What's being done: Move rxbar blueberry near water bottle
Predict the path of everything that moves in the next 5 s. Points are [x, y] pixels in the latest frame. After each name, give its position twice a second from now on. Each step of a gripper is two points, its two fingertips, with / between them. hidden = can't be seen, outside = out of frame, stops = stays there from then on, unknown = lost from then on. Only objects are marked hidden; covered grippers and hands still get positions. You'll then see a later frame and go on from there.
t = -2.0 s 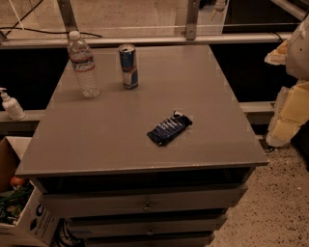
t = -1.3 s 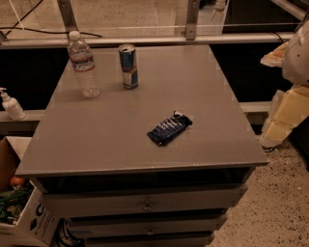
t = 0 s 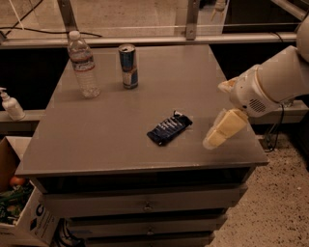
dark blue snack bar: [169, 129] [169, 129] [169, 129] [169, 129] [169, 129] [169, 129] [169, 129] [169, 129] [169, 128] [164, 128] [155, 126]
robot gripper: [208, 146]/[220, 86] [193, 147]/[208, 93] [183, 149]/[199, 97] [177, 152]/[193, 99] [173, 153]/[190, 100] [170, 153]/[189, 99] [168, 153]/[187, 99] [166, 151]/[186, 105] [167, 140]/[180, 113] [172, 126]/[177, 115] [168, 119]/[170, 113]

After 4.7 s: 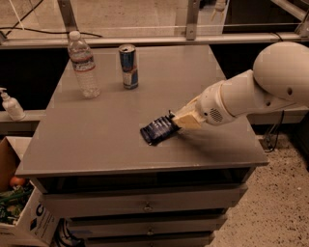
dark blue snack bar: [162, 128] [151, 124] [141, 121] [122, 116] [118, 114] [112, 106] [106, 100] [100, 97] [100, 97] [100, 98] [93, 102]
robot gripper: [174, 122]/[176, 115] [164, 118]/[167, 112] [155, 115]/[157, 109] [135, 110]/[138, 104] [131, 108]/[134, 102] [124, 100]/[127, 95] [117, 95]/[119, 89] [111, 92]/[114, 87] [110, 92]/[113, 87] [109, 92]/[112, 87] [103, 97]/[116, 84]

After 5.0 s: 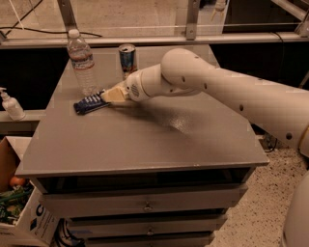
robot gripper: [103, 97]/[116, 84] [96, 104]/[122, 83] [94, 106]/[124, 82] stops

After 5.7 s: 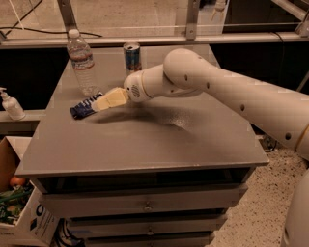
robot gripper: [94, 107]/[124, 81] [90, 107]/[111, 82] [88, 108]/[106, 82] [83, 108]/[103, 81] [74, 105]/[96, 74] [71, 93]/[94, 54] [77, 75]/[103, 29] [88, 55]/[118, 5] [91, 47]/[123, 0] [114, 44]/[145, 0] [151, 41]/[182, 0]

